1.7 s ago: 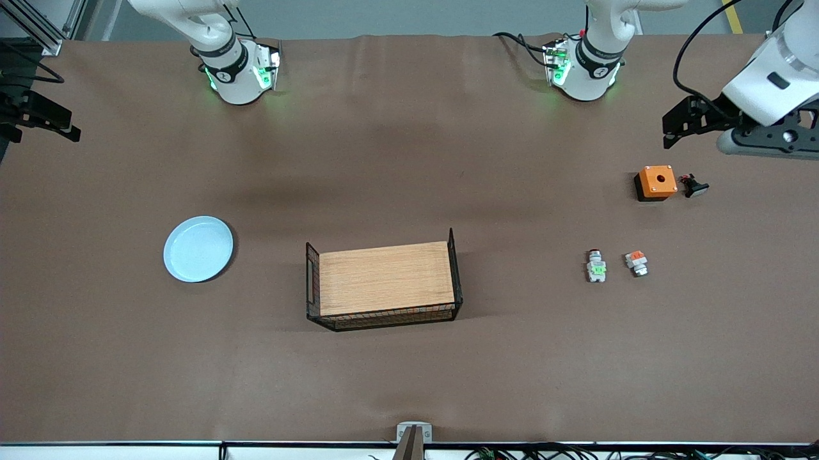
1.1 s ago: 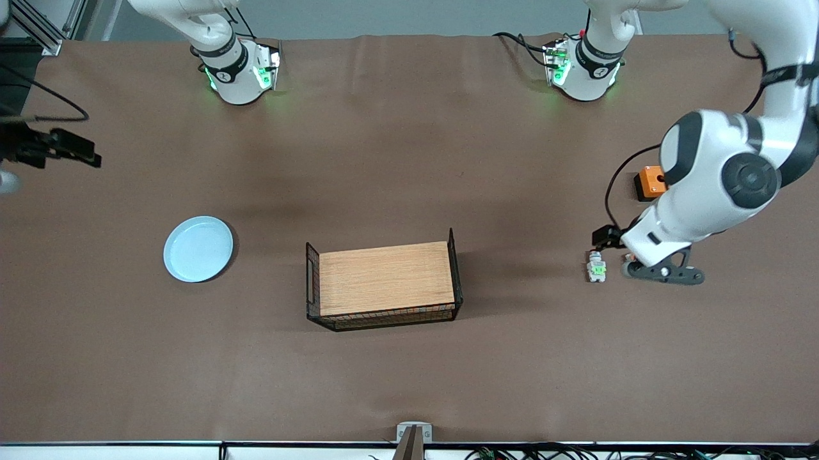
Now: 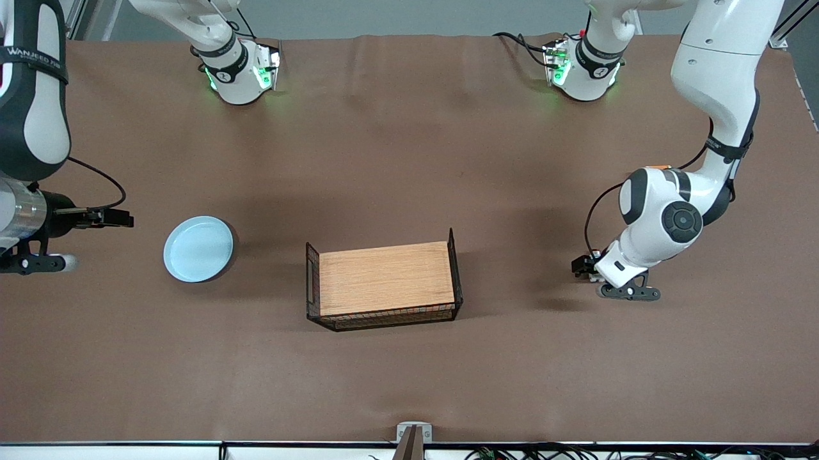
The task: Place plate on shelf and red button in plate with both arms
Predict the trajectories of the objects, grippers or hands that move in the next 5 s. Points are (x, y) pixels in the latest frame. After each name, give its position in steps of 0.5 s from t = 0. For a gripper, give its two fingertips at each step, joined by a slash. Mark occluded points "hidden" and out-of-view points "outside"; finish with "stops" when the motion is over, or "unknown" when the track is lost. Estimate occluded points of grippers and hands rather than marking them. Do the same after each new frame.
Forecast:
red push button with white-green body: (596, 266) (596, 266) (596, 266) (596, 266) (596, 266) (585, 264) (567, 252) (535, 230) (504, 216) (473, 214) (438, 216)
robot's left gripper: (578, 274)/(613, 277) (578, 271)/(611, 273) (580, 271)/(613, 273) (581, 270)/(610, 272) (589, 274)/(604, 273) (580, 276)/(593, 269) (568, 267)/(579, 254) (541, 244)/(548, 227) (512, 231)/(515, 211) (492, 232)/(491, 212) (447, 232)/(448, 214)
robot's right gripper: (87, 223)/(130, 222) (103, 241)/(144, 231) (116, 259)/(155, 247) (135, 276)/(170, 262) (152, 279)/(184, 263) (154, 278)/(184, 261) (158, 277)/(186, 261) (164, 275)/(186, 262) (171, 271)/(182, 264) (174, 267)/(175, 266) (181, 257)/(182, 256)

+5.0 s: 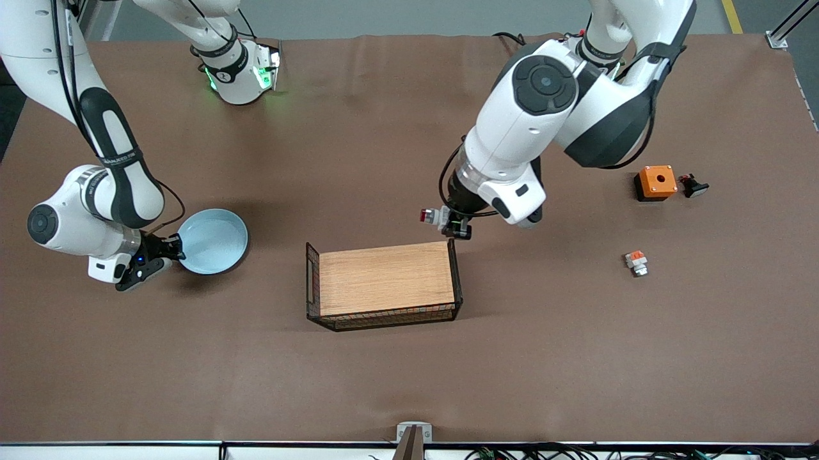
light blue plate: (211, 241) (216, 230) (223, 217) (231, 199) (252, 185) (297, 192) (324, 199) (341, 205) (359, 212) (367, 230) (374, 247)
red push button with white-green body: (436, 216) (429, 219) (425, 222) (426, 224) (426, 224) (426, 224) (429, 226) (432, 229) stops
robot's right gripper: (181, 256)/(182, 256) (182, 241)/(183, 241) (189, 224)/(190, 224) (192, 196)/(193, 196) (212, 178)/(214, 178) (259, 179)/(261, 179) (305, 185)/(306, 186) (309, 187)/(310, 188) (321, 196)/(322, 197) (333, 215)/(334, 216) (340, 232)/(341, 232)

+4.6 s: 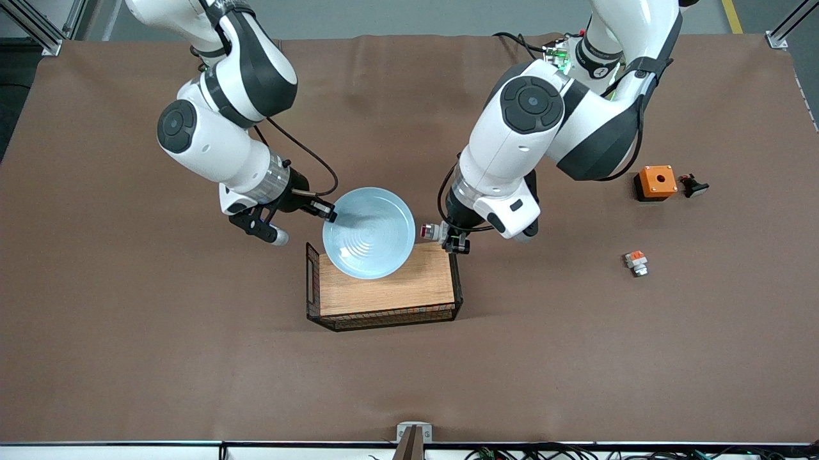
light blue plate: (369, 233) (375, 249) (376, 262) (377, 269) stops
red push button with white-green body: (436, 233) (434, 230) (432, 230) (424, 234) (415, 238) (406, 244) (398, 252) (397, 259) (397, 264) (401, 272) (401, 271)
robot's left gripper: (447, 247)/(448, 228) (444, 245)/(445, 226) (441, 244)/(443, 226) (432, 247)/(434, 229) (425, 251)/(427, 233) (411, 258)/(414, 241) (401, 264)/(404, 248) (402, 272)/(405, 257) (401, 275)/(404, 260) (398, 281)/(406, 250) (413, 263)/(428, 228)
robot's right gripper: (333, 218)/(334, 218) (340, 234)/(341, 234) (342, 246)/(343, 246) (344, 253)/(345, 254) (348, 257)/(349, 257) (345, 257)/(352, 261) (341, 251)/(351, 256) (316, 224)/(331, 232) (257, 205)/(286, 215) (160, 207)/(202, 206) (69, 195)/(116, 187)

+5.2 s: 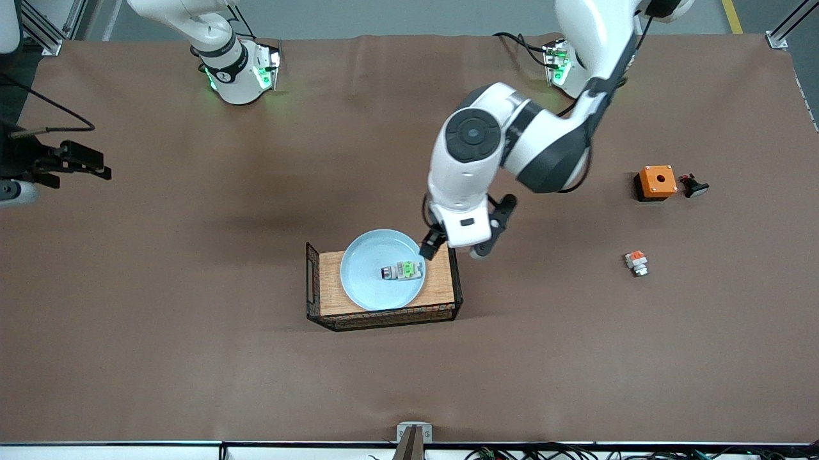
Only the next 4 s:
robot's left gripper: (432, 251)/(453, 218) (525, 251)/(558, 222) (625, 232)/(671, 221) (676, 185)/(727, 183) (673, 150)/(728, 151) (671, 145)/(728, 147) (664, 141)/(721, 144) (658, 140)/(715, 144) (654, 139)/(710, 144)
robot's right gripper: (61, 183)/(109, 175) (50, 155)/(98, 146) (43, 145)/(92, 137) (28, 139)/(81, 132) (54, 141)/(106, 140) (23, 151)/(74, 150) (32, 151)/(83, 150) (30, 151)/(83, 148) (42, 149)/(95, 146)

